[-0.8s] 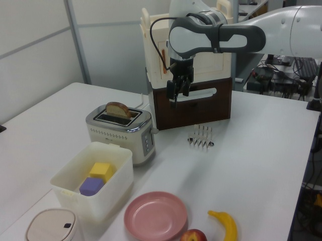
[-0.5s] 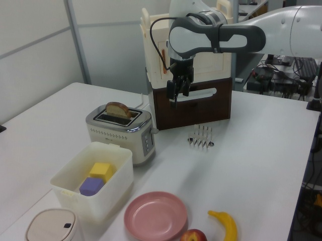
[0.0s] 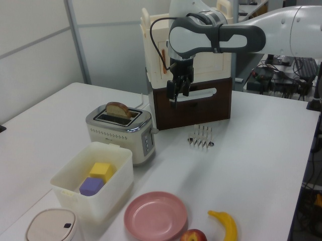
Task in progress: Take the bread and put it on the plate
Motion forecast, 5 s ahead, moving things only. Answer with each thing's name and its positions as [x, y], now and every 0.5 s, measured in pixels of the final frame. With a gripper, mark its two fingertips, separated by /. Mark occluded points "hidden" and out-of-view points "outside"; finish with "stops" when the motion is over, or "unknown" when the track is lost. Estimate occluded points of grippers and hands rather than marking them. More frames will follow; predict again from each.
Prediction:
slice of bread: [119, 116] [119, 116] [119, 116] [119, 116] [119, 116] [119, 116] [118, 116] [118, 113] [114, 95] [123, 84] [138, 92]
gripper: [185, 96]/[173, 107] [185, 97]/[173, 107] [170, 94]/[156, 103] [154, 97]/[137, 104] [134, 107]/[116, 112] [125, 109]/[114, 112] [121, 110]/[120, 110] [119, 104]/[118, 104] [116, 86]/[115, 86] [120, 62]/[118, 61] [135, 77]/[134, 77]

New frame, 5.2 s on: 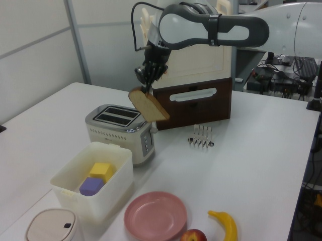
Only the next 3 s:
slice of bread: [148, 105] [155, 132] [153, 160] [152, 184] [150, 204] [145, 216] [145, 216]
gripper: [144, 89]/[142, 89] [149, 116]/[148, 117] [146, 146]/[145, 147] [143, 172]/[142, 173] [144, 184]/[138, 193] [146, 174]/[134, 191] [163, 127]/[150, 140]

